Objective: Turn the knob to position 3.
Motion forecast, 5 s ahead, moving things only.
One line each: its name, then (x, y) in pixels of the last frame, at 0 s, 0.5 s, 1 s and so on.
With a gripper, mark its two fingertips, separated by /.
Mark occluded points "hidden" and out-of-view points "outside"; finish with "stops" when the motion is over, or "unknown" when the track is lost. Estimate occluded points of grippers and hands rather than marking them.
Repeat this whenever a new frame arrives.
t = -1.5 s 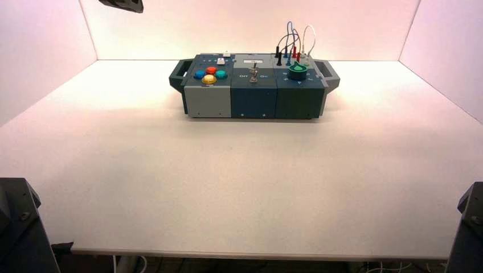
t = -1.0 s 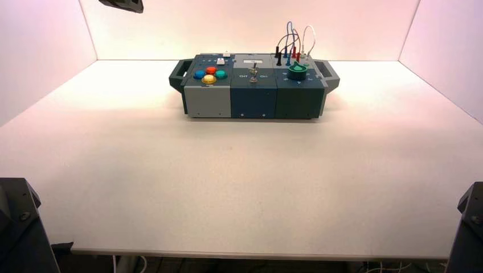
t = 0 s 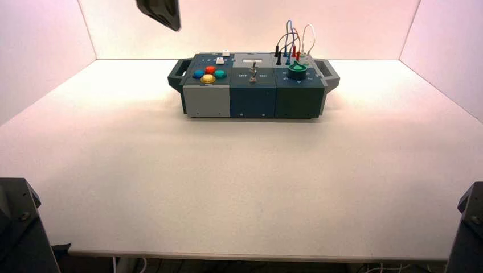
left gripper: (176, 31)/(180, 29) (193, 29)/(197, 28) (211, 28)/(214, 27) (227, 26)/(230, 25) (239, 20)/(243, 18) (247, 20)/(251, 18) (244, 19)/(248, 17) stops
right gripper: outside outside outside (302, 46)/(305, 46) (298, 47)/(301, 47) (287, 52)/(290, 52) (285, 60)/(288, 61) (287, 64)/(290, 64) (291, 63)/(294, 63) (295, 62)/(298, 63) (301, 63)/(304, 64)

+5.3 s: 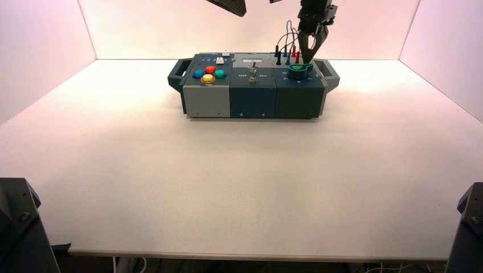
left gripper: (241, 17)/(244, 14) (241, 14)/(244, 12) (241, 14)/(244, 12) (241, 14)/(244, 12) (241, 12)/(244, 10) (241, 11)/(244, 9) (241, 11)/(244, 9) (241, 11)/(244, 9) (240, 11)/(244, 9) (233, 14)/(237, 12) (224, 18)/(228, 15)
right gripper: (305, 63)/(308, 64) (310, 63)/(313, 63) (308, 63)/(311, 63) (307, 63)/(310, 63) (310, 67)/(314, 68) (313, 70)/(317, 70) (315, 71)/(318, 71) (315, 72)/(318, 73) (326, 59)/(329, 59) (333, 50)/(336, 51) (339, 44)/(342, 45)

